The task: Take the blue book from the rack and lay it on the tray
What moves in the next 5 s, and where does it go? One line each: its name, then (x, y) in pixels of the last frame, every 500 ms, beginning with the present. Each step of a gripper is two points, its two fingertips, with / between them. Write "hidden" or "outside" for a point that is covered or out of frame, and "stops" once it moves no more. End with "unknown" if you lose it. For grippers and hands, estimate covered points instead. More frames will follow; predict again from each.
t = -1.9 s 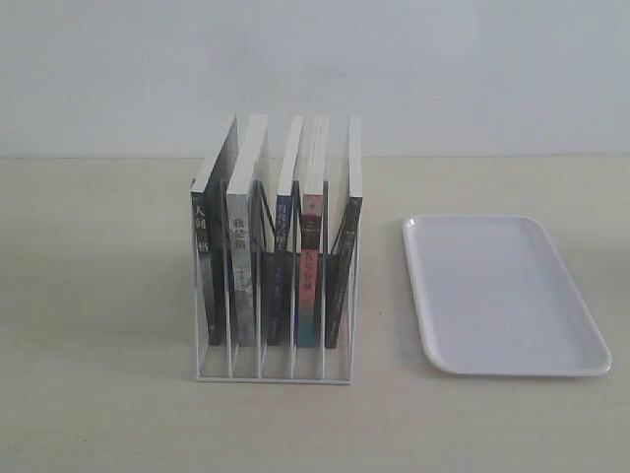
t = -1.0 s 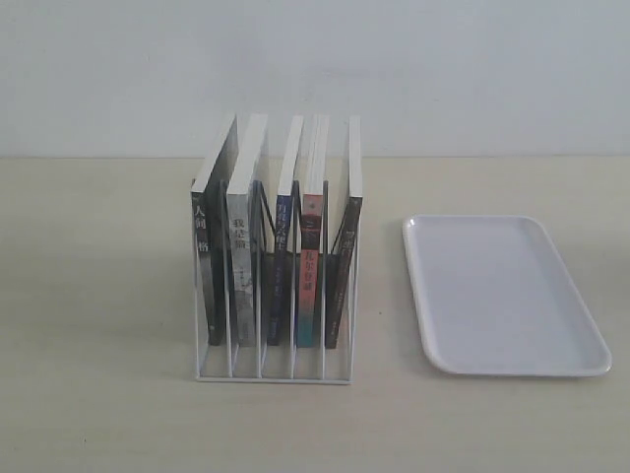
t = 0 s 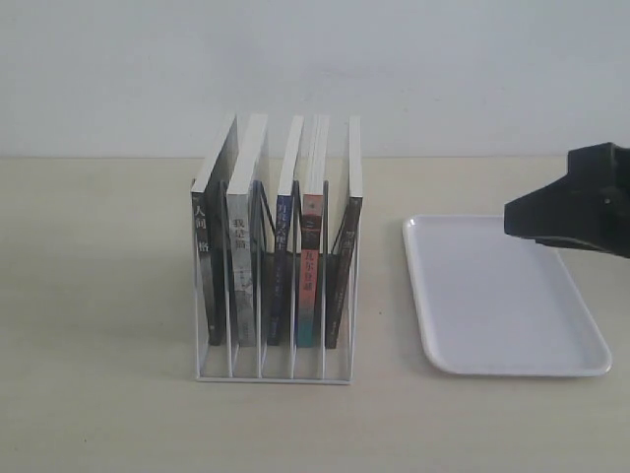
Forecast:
dark brown book: (345, 232) (345, 232) (345, 232) (345, 232) (348, 232) (343, 217) (348, 250) (348, 242) stops
robot's right gripper: (510, 213)/(543, 223) (304, 148)/(358, 152) (323, 202)/(369, 203) (331, 207)/(362, 208) (343, 201)/(357, 200) (339, 172)/(352, 172) (313, 166)/(372, 168) (308, 108)/(371, 114) (159, 132)/(234, 126) (107, 181)/(183, 170) (135, 177)/(203, 171)

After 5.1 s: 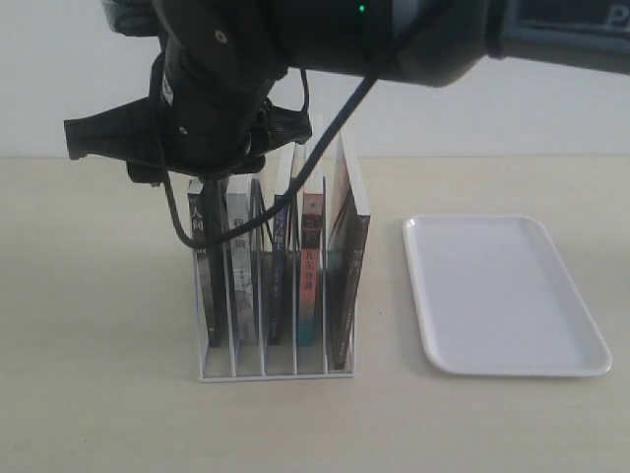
black book with white lettering: (211, 229) (216, 228) (220, 227) (218, 212) (215, 188) (213, 207) (212, 238) (212, 244) stops
robot's right gripper: (144, 178)/(210, 173) (162, 193)/(209, 190) (191, 188)/(205, 187) (187, 159)/(202, 158) (183, 133)/(199, 132) (184, 126)/(200, 125) (156, 133)/(223, 128) (218, 98)/(293, 84) (258, 142)/(275, 137) (247, 151)/(286, 142) (246, 166)/(293, 156)

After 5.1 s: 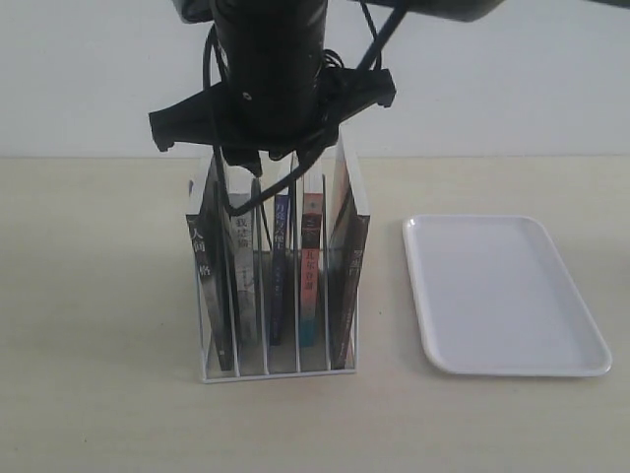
blue book: (282, 229) (282, 229) (282, 229) (282, 229) (281, 229) (281, 220) (289, 176) (297, 132) (315, 69) (322, 32) (352, 0)
robot's right gripper: (249, 169)/(295, 159) (249, 186)/(293, 177) (247, 188)/(292, 180) (248, 202)/(291, 193) (247, 204)/(290, 197) (264, 218)/(279, 215) (273, 168)/(287, 165) (284, 87)/(301, 85) outside outside outside

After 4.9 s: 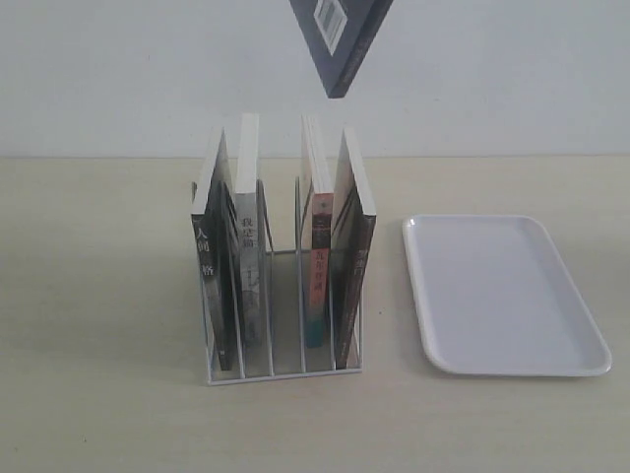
blue book: (343, 0) (392, 0) (492, 0) (568, 59) (566, 132) (544, 209) (595, 173) (594, 219) (596, 252) (599, 248) (615, 247)
white tray: (504, 296) (504, 296) (504, 296) (504, 296) (504, 296) (504, 296) (504, 296) (504, 296) (509, 294) (518, 292) (518, 292)
robot's right gripper: outside outside outside outside (594, 112)/(604, 106) (583, 160)/(593, 154) outside (628, 148)/outside (589, 210)/(606, 210) (603, 199)/(620, 198) (625, 186)/outside

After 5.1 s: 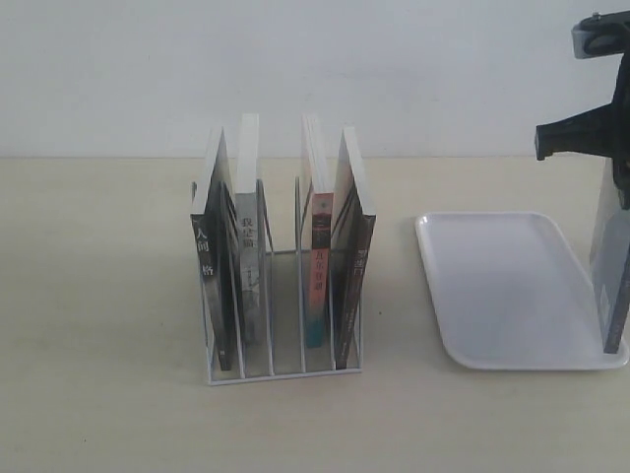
blue book: (618, 246) (624, 266) (616, 273) (585, 286) (533, 313) stops
white tray: (518, 292) (518, 292) (513, 291) (504, 290) stops
robot's right gripper: (628, 196)/outside outside (606, 216)/(626, 214) (531, 200)/(563, 201) (499, 186)/(529, 187) (611, 220)/outside outside (567, 314)/(567, 314) (549, 311)/(549, 311) (545, 297)/(545, 297) (566, 262)/(566, 262)

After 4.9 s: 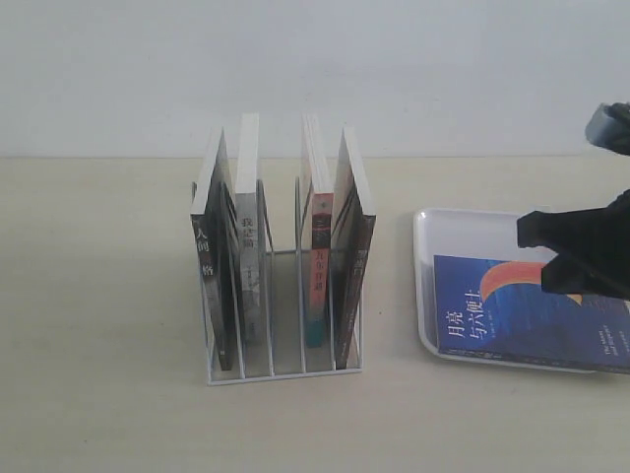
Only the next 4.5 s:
robot's right gripper: (550, 277)/(550, 277) outside outside outside outside outside stops

